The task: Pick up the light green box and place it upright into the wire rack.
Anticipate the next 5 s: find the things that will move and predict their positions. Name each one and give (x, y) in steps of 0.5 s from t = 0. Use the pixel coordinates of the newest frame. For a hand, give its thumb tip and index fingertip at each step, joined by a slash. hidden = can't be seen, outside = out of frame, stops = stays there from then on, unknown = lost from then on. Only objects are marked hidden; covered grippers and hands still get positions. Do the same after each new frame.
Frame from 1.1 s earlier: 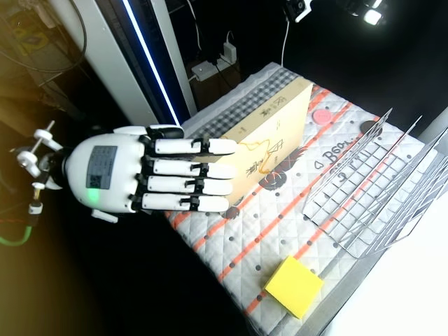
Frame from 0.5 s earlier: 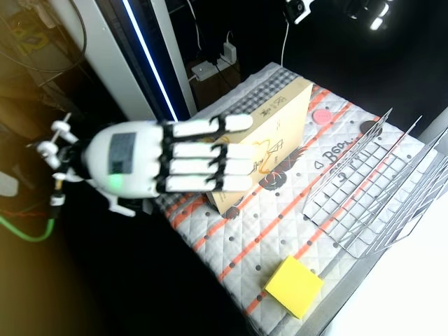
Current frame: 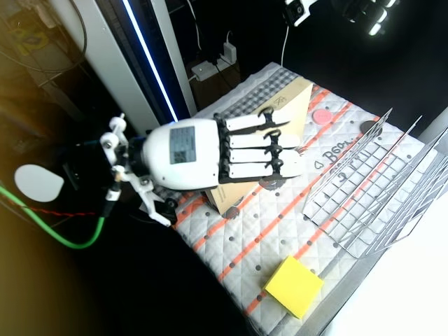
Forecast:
pale cardboard box: (258, 143) (257, 143) (257, 144) (289, 128) (321, 112) (346, 103) (360, 106) (374, 108) (371, 111) (364, 114) (357, 117)
left robot hand: (230, 136)/(290, 116) (232, 137)/(279, 132) (234, 139)/(267, 148) (265, 119)/(303, 126) (295, 99)/(338, 103) (321, 87)/(367, 90) (339, 87)/(385, 92) (357, 87)/(402, 94) (354, 93)/(397, 101) (346, 100)/(385, 108) (338, 107)/(373, 116)

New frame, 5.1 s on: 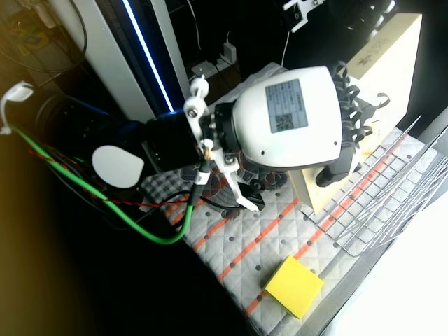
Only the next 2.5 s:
pale cardboard box: (356, 118) (355, 121) (354, 125) (354, 133) (355, 144) (356, 152)
left robot hand: (336, 108)/(371, 118) (338, 111)/(373, 120) (340, 113)/(376, 122) (312, 112)/(354, 109) (264, 109)/(317, 86) (225, 106)/(288, 67)
right robot hand: (351, 27)/(371, 37) (343, 22)/(362, 31) (335, 16)/(352, 25) (334, 12)/(352, 19) (338, 10)/(358, 14) (342, 8)/(363, 9)

